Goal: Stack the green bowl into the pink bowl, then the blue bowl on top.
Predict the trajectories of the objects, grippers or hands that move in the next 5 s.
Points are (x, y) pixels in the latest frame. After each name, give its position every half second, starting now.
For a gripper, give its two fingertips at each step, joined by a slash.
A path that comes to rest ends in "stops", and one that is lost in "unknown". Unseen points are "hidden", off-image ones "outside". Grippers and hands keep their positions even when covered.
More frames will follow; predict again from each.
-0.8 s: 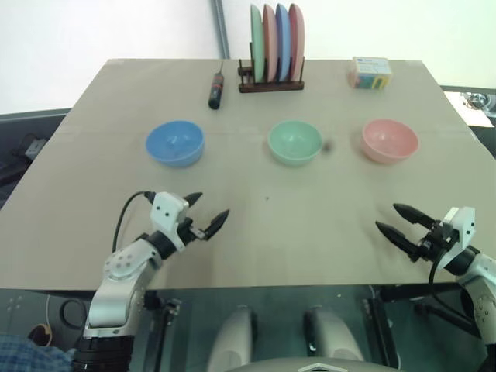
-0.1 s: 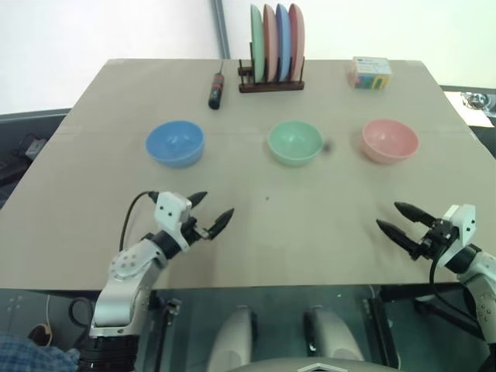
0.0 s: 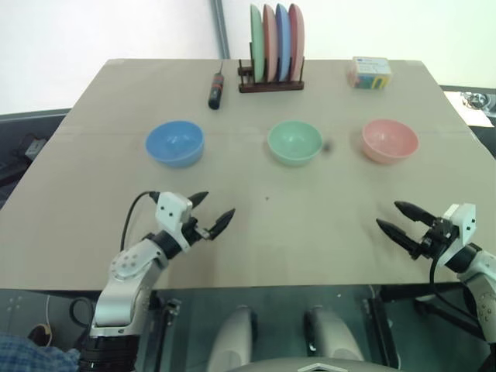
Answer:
pink bowl: (390, 141) (390, 141) (389, 140) (391, 137) (363, 160) (329, 190) (295, 212) (299, 215) (301, 215) (306, 215) (308, 215)
green bowl: (295, 143) (295, 143) (293, 143) (290, 142) (290, 142) (290, 142) (290, 142) (290, 141) (293, 138) (293, 133) (300, 153)
blue bowl: (175, 143) (175, 143) (172, 145) (168, 146) (168, 145) (169, 145) (170, 144) (165, 143) (167, 143) (171, 142) (174, 140)
left gripper: (208, 191)/(236, 208) (238, 175)/(263, 197) (255, 168)/(279, 193) (254, 170)/(279, 195) (249, 171)/(274, 195) (244, 172)/(269, 195) (231, 170)/(257, 190) (198, 169)/(229, 184) (191, 178)/(224, 191) (199, 176)/(232, 191) (221, 163)/(248, 184)
right gripper: (394, 202)/(376, 219) (396, 161)/(377, 181) (392, 147)/(377, 170) (387, 145)/(379, 160) (359, 161)/(359, 183) (323, 180)/(334, 215) (296, 160)/(312, 208) (277, 129)/(273, 162) (287, 138)/(282, 157) (296, 141)/(290, 157) (310, 168)/(302, 186)

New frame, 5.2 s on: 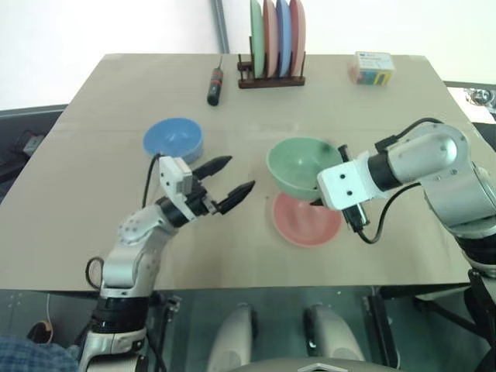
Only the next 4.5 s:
green bowl: (305, 168) (317, 202) (310, 208) stops
blue bowl: (174, 140) (177, 139) (173, 138) (166, 137) (159, 136) (237, 117) (333, 167) (324, 186) (316, 196) (312, 203)
left gripper: (232, 157)/(255, 181) (240, 151)/(261, 177) (219, 143)/(239, 165) (193, 142)/(210, 161) (167, 141)/(181, 156) (238, 128)/(248, 143) (312, 187)/(312, 202) (278, 199)/(280, 216) (242, 203)/(248, 221) (211, 211)/(219, 230)
right gripper: (317, 187)/(309, 204) (317, 174)/(318, 217) (341, 151)/(336, 197) (358, 135)/(349, 180) (375, 120)/(362, 163) (371, 124)/(359, 165) (367, 124)/(355, 166) (379, 147)/(369, 186) (394, 176)/(386, 210) (409, 205)/(401, 235)

